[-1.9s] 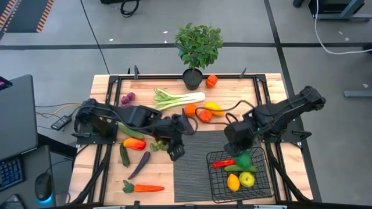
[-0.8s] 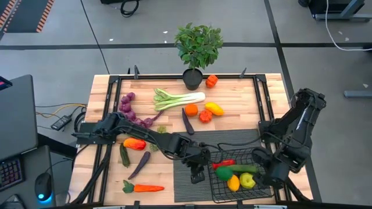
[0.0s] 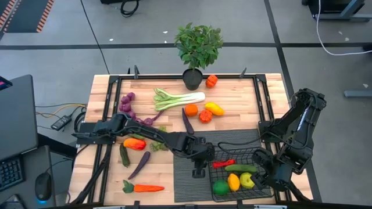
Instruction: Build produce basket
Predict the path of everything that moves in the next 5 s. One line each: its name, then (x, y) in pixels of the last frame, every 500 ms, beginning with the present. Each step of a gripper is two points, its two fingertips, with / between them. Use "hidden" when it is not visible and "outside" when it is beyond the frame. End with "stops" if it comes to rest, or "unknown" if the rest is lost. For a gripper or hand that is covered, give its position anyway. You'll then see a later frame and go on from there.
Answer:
green grape bunch: (160, 140) (160, 140) (160, 140) (160, 140) (160, 140) (160, 140) (160, 140) (161, 140) (161, 141) (165, 142) (185, 136)
robot's left gripper: (207, 159)/(207, 164) (200, 153)/(201, 157) (184, 138)/(184, 142) (179, 124)/(181, 133) (162, 123)/(167, 130) (154, 127)/(162, 130) (152, 126)/(160, 129) (153, 136)/(160, 138) (155, 138)/(163, 140) (159, 140)/(166, 142) (176, 139)/(178, 140)
robot's right gripper: (257, 183)/(268, 173) (255, 182)/(267, 173) (237, 162)/(248, 154) (222, 137)/(233, 128) (213, 109)/(221, 99) (216, 103)/(222, 93) (216, 112)/(220, 102) (217, 112)/(222, 101) (217, 114)/(222, 104) (219, 108)/(225, 98) (230, 107)/(238, 100)

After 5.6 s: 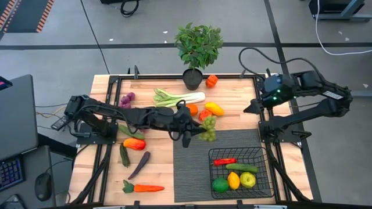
green grape bunch: (208, 129) (223, 139) (223, 143) (220, 165) (225, 168) (230, 171) (233, 173) stops
robot's left gripper: (206, 127)/(207, 129) (220, 138)/(220, 140) (220, 143)/(221, 146) (219, 146)/(220, 151) (212, 127)/(215, 131) (185, 115)/(191, 114) (188, 123)/(195, 121) (181, 127)/(188, 127) (183, 124)/(189, 122) (181, 125)/(187, 123) (185, 128)/(189, 127)
robot's right gripper: (244, 111)/(252, 108) (242, 108)/(251, 103) (242, 107)/(250, 100) (242, 107)/(250, 99) (241, 108)/(250, 101) (240, 110)/(248, 102) (245, 110)/(252, 99) (244, 108)/(252, 98) (241, 109)/(249, 100) stops

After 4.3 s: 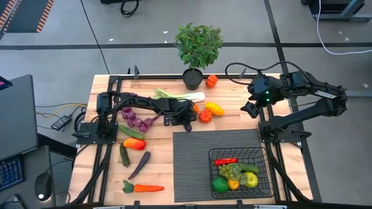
dark purple eggplant: (186, 120) (185, 121) (200, 127) (214, 134) (216, 149) (218, 163) stops
slender purple eggplant: (141, 165) (141, 165) (141, 165) (141, 165) (141, 165) (141, 165) (141, 165) (141, 165) (141, 165) (142, 164) (158, 150)
robot's left gripper: (182, 124)/(188, 123) (183, 127)/(187, 127) (190, 128)/(194, 128) (212, 139)/(213, 143) (221, 154)/(221, 159) (221, 152)/(221, 162) (198, 141)/(201, 150) (156, 154)/(163, 163) (136, 163)/(143, 170) (138, 163)/(144, 169) (161, 161)/(163, 163)
robot's right gripper: (241, 109)/(249, 100) (242, 110)/(248, 99) (241, 107)/(249, 98) (240, 106)/(249, 99) (238, 106)/(247, 101) (238, 107)/(247, 103) (238, 109)/(246, 101) (231, 105)/(237, 94) (231, 107)/(237, 97) (228, 107)/(236, 99) (221, 119)/(229, 112)

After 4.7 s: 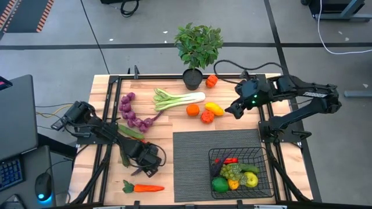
slender purple eggplant: (144, 164) (168, 140) (193, 117) (210, 112) (223, 120) (235, 128) (242, 146) (246, 158) (243, 160) stops
robot's left gripper: (145, 163)/(148, 167) (175, 151)/(177, 155) (198, 113)/(200, 116) (204, 106)/(207, 108) (196, 111)/(200, 116) (164, 112)/(170, 120) (149, 129)/(152, 138) (134, 138)/(139, 145) (121, 152)/(129, 156) (119, 161)/(128, 164) (120, 160)/(130, 162)
robot's right gripper: (226, 111)/(234, 103) (216, 115)/(222, 109) (212, 103)/(216, 96) (199, 99)/(204, 91) (202, 100)/(204, 96) (230, 130)/(230, 125) (237, 149)/(238, 143) (243, 161)/(246, 155) (245, 163)/(249, 153) (245, 163)/(249, 151) (246, 167)/(252, 156)

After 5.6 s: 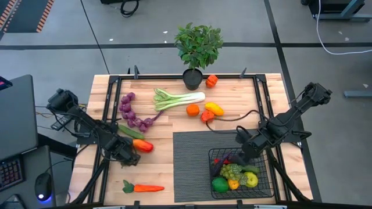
dark green zucchini: (124, 156) (145, 154) (170, 129) (177, 126) (181, 131) (183, 138) (200, 154) (235, 175) (249, 169) (251, 165) (251, 164)
red-orange pepper: (142, 146) (160, 154) (169, 161) stops
robot's left gripper: (125, 158)/(130, 160) (144, 160)/(147, 162) (174, 136)/(176, 137) (183, 131)/(184, 132) (186, 140)/(187, 140) (184, 142)/(186, 145) (180, 144)/(182, 150) (167, 144)/(171, 150) (169, 148)/(173, 153) (173, 158)/(177, 165) (163, 156)/(171, 165)
robot's right gripper: (238, 164)/(247, 157) (212, 154)/(218, 150) (200, 124)/(204, 119) (185, 123)/(187, 119) (176, 130)/(178, 125) (177, 125)/(178, 124) (184, 147)/(184, 147) (225, 173)/(226, 172) (241, 166)/(242, 163) (241, 156)/(246, 148) (246, 154)/(250, 145)

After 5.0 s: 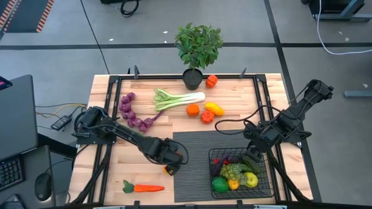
red-orange pepper: (171, 163) (172, 164) (172, 166) (181, 166) (203, 163) (221, 162) (220, 167) stops
robot's left gripper: (163, 156)/(171, 165) (168, 153)/(177, 160) (168, 159)/(177, 167) (175, 163)/(182, 168) (211, 154)/(217, 161) (224, 157)/(228, 167) (224, 157)/(229, 166) (208, 127)/(214, 137) (190, 103)/(194, 113) (191, 100)/(193, 110) (195, 104)/(197, 113)
robot's right gripper: (246, 154)/(250, 145) (249, 154)/(252, 144) (250, 156)/(254, 146) (250, 156)/(254, 147) (249, 155)/(256, 148) (253, 155)/(260, 149) (252, 154)/(258, 148) (248, 152)/(254, 144) (240, 140)/(246, 134) (228, 127)/(236, 123) (223, 117)/(229, 111)

